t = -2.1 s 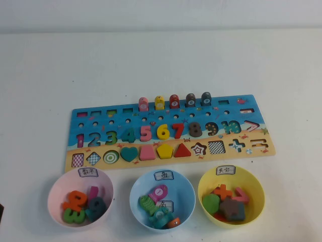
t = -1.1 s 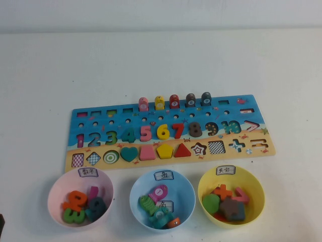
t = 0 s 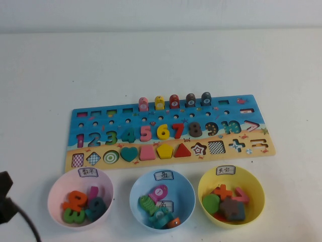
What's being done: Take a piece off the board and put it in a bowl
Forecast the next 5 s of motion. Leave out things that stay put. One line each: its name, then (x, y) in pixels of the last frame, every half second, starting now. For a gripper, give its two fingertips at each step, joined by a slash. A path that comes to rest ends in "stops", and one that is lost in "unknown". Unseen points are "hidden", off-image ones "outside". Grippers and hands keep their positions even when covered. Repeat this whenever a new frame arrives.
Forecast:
robot's left gripper: (6, 181)/(6, 181) (57, 143)/(57, 143) (105, 149)/(105, 149) (121, 148)/(121, 148) (127, 140)/(124, 158) (133, 139)/(130, 158) (133, 146)/(129, 165) (132, 147)/(128, 165) (131, 149)/(129, 161) stops

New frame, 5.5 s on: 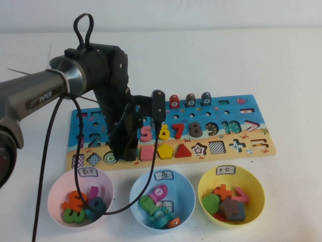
teal heart piece: (130, 153) hidden hidden hidden hidden (224, 186) stops
robot's left gripper: (132, 147)/(131, 158) (132, 137)/(132, 149) (205, 150)/(209, 164) (229, 174)/(236, 186) (222, 181)/(229, 195) (227, 155)/(232, 166) (166, 151)/(167, 151) (130, 166)/(130, 166) (92, 155)/(92, 155) outside outside

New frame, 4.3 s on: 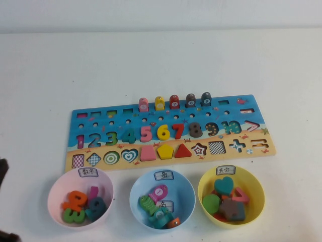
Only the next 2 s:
robot's left gripper: (6, 164)/(6, 164) outside (1, 232)/(1, 232) stops

